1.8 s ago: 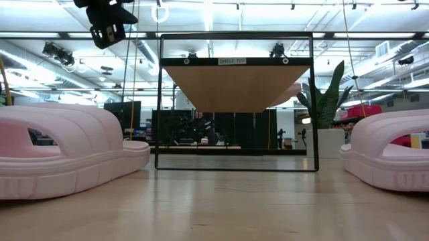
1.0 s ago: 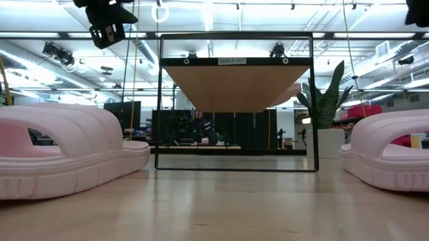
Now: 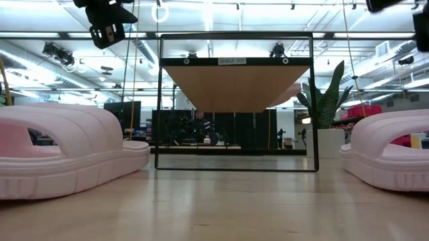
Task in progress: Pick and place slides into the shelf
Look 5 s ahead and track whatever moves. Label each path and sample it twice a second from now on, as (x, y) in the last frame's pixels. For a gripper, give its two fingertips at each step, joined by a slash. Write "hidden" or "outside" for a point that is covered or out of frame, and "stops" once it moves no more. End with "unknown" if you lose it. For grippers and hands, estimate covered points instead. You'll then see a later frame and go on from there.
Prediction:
pink slide sandal: (402, 151) (402, 151) (402, 151) (402, 151) (402, 151) (402, 151) (402, 152) (404, 96) (405, 40) (352, 20) (304, 21)
robot's right gripper: outside outside (399, 56)/(401, 82) (397, 54)/(400, 80) (411, 45)/(406, 76) (422, 91)/(405, 115) outside/(427, 134) outside (416, 9)/(416, 11) outside outside

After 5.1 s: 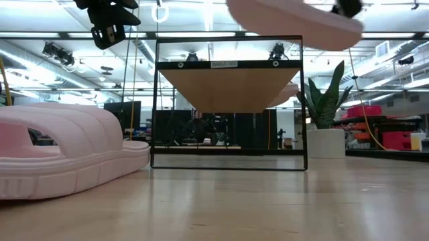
pink slide sandal: (294, 21) (248, 38) (234, 46) (228, 51) (223, 60) (220, 66) (219, 70) (219, 72) stops
robot's left gripper: (136, 23)/(134, 8) (136, 23)/(134, 8) (135, 24)/(133, 9) (128, 34)/(125, 21) stops
robot's right gripper: outside (238, 26)/(238, 27) (210, 25)/(210, 26) (210, 39)/(210, 39) (207, 48)/(207, 49) (203, 56)/(204, 57) (205, 59)/(206, 59) (206, 60)/(207, 60) (204, 62)/(207, 65) (202, 60)/(209, 68) (207, 62)/(216, 70)

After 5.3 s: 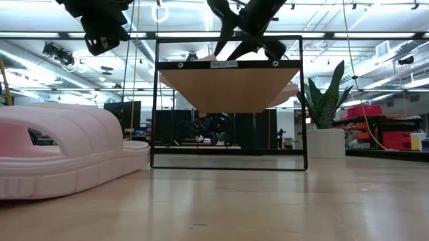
robot's left gripper: (127, 38)/(124, 23) (120, 46)/(117, 31) (86, 35)/(79, 13) outside outside outside outside outside (22, 103)/outside (17, 125)/outside (9, 129)/outside
robot's right gripper: (215, 56)/(224, 64) (254, 30)/(264, 38) outside/(303, 9) outside/(321, 4) outside outside outside outside outside outside outside

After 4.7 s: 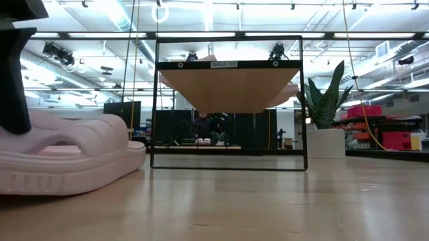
pink slide sandal: (66, 154) (66, 151) (66, 151) (65, 151) (65, 151) (64, 151) (65, 152) (65, 153) (64, 151) (54, 140) (44, 114)
robot's left gripper: (18, 134)/outside (6, 107)/outside outside outside outside (20, 86)/outside (37, 99)/(3, 129) (47, 117)/(19, 149) (59, 121)/(47, 144) (29, 136)/(28, 137) outside

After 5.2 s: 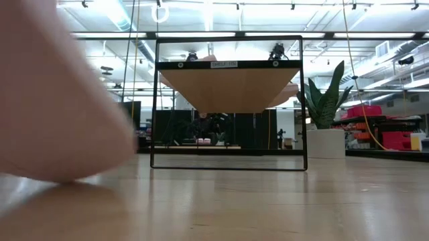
pink slide sandal: (40, 100) hidden hidden hidden hidden hidden hidden hidden (223, 13) (221, 20) (219, 26)
robot's left gripper: outside outside outside outside outside outside outside outside outside (191, 4)/(190, 4) (190, 6)/(189, 6)
robot's right gripper: outside outside outside outside outside outside outside outside outside/(386, 3) outside/(380, 9) (365, 1)/(374, 13)

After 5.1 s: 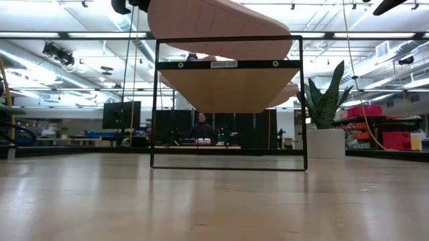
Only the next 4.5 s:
pink slide sandal: (219, 27) (216, 31) (213, 37) (208, 45) (203, 48) (204, 48) (204, 52) (206, 54) (206, 55) (210, 52)
robot's left gripper: (189, 4)/(189, 4) (187, 11)/(186, 11) (183, 17)/(183, 18) (176, 29)/(176, 30) (171, 32)/(169, 33) (173, 30)/(172, 31) (173, 40)/(171, 41) (172, 49)/(169, 51) (172, 48)/(168, 51) (180, 38)/(171, 44)

